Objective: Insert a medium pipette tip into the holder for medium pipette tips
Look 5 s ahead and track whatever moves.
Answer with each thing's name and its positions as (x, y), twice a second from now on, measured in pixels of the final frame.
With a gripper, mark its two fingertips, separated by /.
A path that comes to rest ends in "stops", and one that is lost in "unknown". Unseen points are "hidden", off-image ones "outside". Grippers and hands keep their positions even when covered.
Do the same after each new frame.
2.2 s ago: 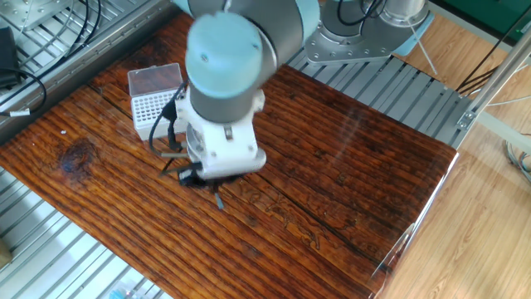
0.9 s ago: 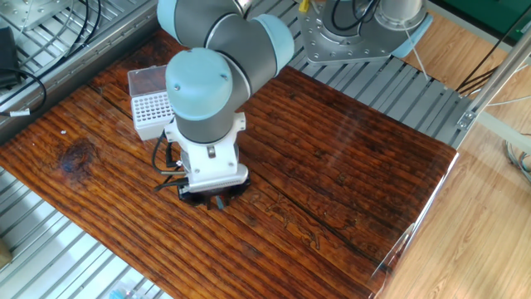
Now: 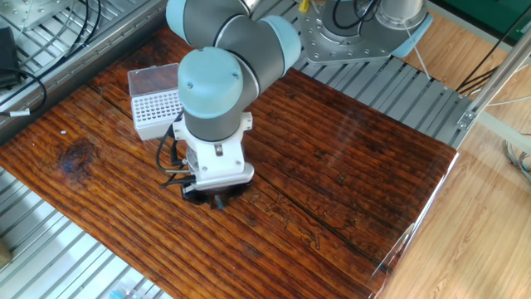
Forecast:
translucent blue pipette tip: (217, 196) (217, 195) (221, 179) (228, 161) (234, 159) (234, 159) hidden hidden hidden (234, 159) (234, 159)
gripper: (226, 204)/(214, 206) (221, 205)/(213, 206) (225, 190)/(218, 191) (232, 161)/(225, 162) (234, 156)/(227, 157) (233, 158)/(226, 159) (241, 170)/(223, 173) (244, 166)/(231, 169) (242, 149)/(237, 151) (238, 148)/(233, 150) (235, 154)/(229, 158)

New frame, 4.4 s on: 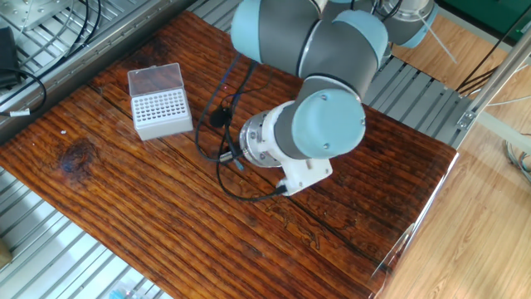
gripper: (241, 148)/(237, 150) (235, 151)/(229, 154) (237, 160)/(228, 164) (247, 153)/(221, 166) (251, 164)/(229, 176) (253, 158)/(235, 169) (242, 149)/(224, 160) (237, 140)/(217, 157) (244, 141)/(226, 155) (237, 132)/(219, 145) (236, 131)/(221, 143)

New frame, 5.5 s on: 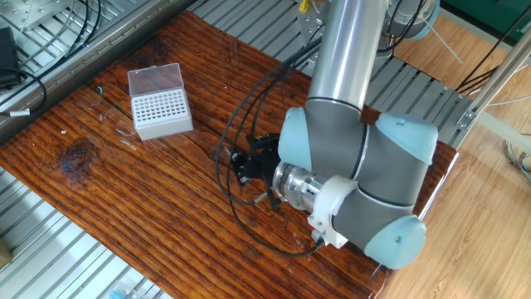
gripper: (246, 134)/(231, 145) (251, 137)/(233, 145) (252, 146)/(234, 152) (249, 158)/(232, 165) (245, 166)/(228, 175) (245, 165)/(228, 175) (245, 162)/(229, 173) (244, 159)/(229, 170) (246, 158)/(230, 169) stops

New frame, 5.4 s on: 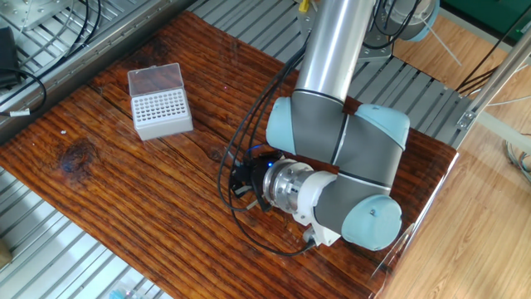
translucent blue pipette tip: (234, 159) (233, 160) (233, 160) (235, 160) hidden hidden hidden hidden hidden (190, 157) (200, 157)
gripper: (244, 159)/(233, 167) (241, 161)/(235, 165) (238, 163)/(237, 164) (239, 159)/(238, 159) (230, 153)/(230, 153) (214, 147)/(214, 148) (212, 151)/(212, 151) (217, 150)/(216, 150) (200, 154)/(200, 154) (196, 155)/(196, 156) (201, 154)/(201, 154)

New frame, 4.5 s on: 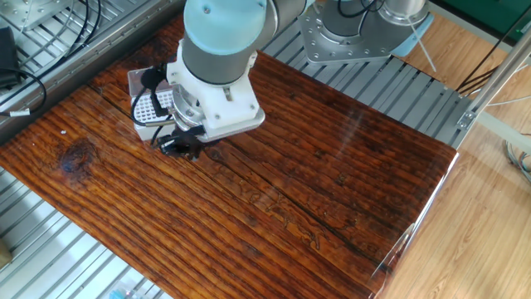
translucent blue pipette tip: (190, 157) (200, 157) (182, 153) (167, 152) (142, 136) (127, 125) (132, 120) (135, 116) (140, 114) (145, 111) (147, 104)
gripper: (194, 155)/(193, 155) (205, 155)/(204, 155) (186, 151)/(186, 151) (168, 148)/(167, 148) (138, 131)/(138, 131) (129, 121)/(128, 121) (132, 116)/(132, 116) (136, 111)/(135, 111) (138, 108)/(137, 108) (145, 109)/(144, 109) (148, 96)/(147, 96)

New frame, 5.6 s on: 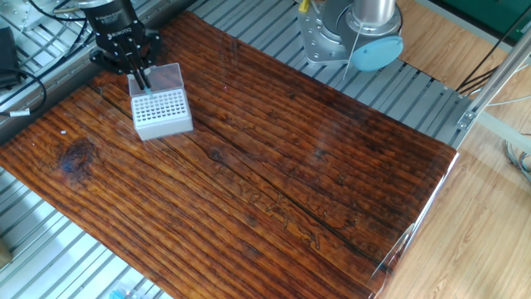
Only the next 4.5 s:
translucent blue pipette tip: (150, 95) (147, 91) (146, 93) (147, 98) (144, 100) (143, 100) (143, 99) (143, 94) (143, 89) (144, 86)

